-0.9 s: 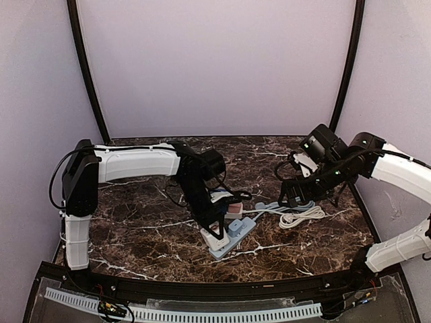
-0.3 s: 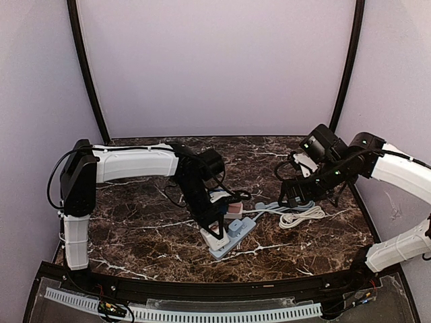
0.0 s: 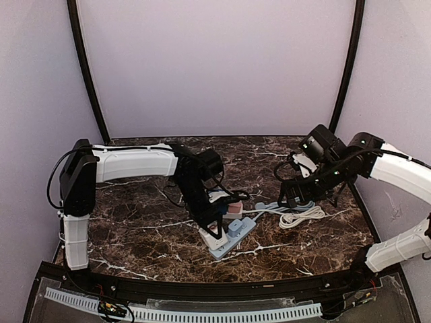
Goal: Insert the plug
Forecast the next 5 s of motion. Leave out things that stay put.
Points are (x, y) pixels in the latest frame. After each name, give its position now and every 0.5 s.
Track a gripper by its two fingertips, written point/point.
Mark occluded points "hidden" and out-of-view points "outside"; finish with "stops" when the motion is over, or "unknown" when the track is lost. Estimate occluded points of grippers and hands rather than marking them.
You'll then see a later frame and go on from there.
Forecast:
light blue power strip: (232, 238) (232, 238) (232, 238) (232, 237) (231, 236) (230, 234) (230, 234) (230, 233) (230, 233) (230, 233) (228, 230)
robot's right gripper: (279, 203)/(305, 198) (279, 204)/(305, 199) (277, 205)/(303, 200) (276, 202)/(302, 196) (276, 199)/(302, 193) (278, 198)/(304, 192) (279, 198)/(306, 192) stops

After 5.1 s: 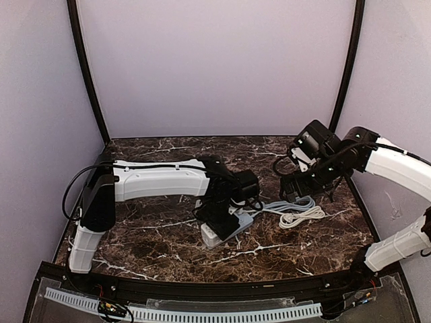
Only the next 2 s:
robot's left gripper: (209, 222)/(225, 237) (207, 204)/(228, 224) (184, 156)/(211, 175) (134, 141)/(161, 153) (92, 147)/(120, 153)
robot's right gripper: (281, 196)/(308, 189) (282, 192)/(309, 185) (276, 167)/(303, 162) (275, 128)/(303, 131) (284, 119)/(314, 125)

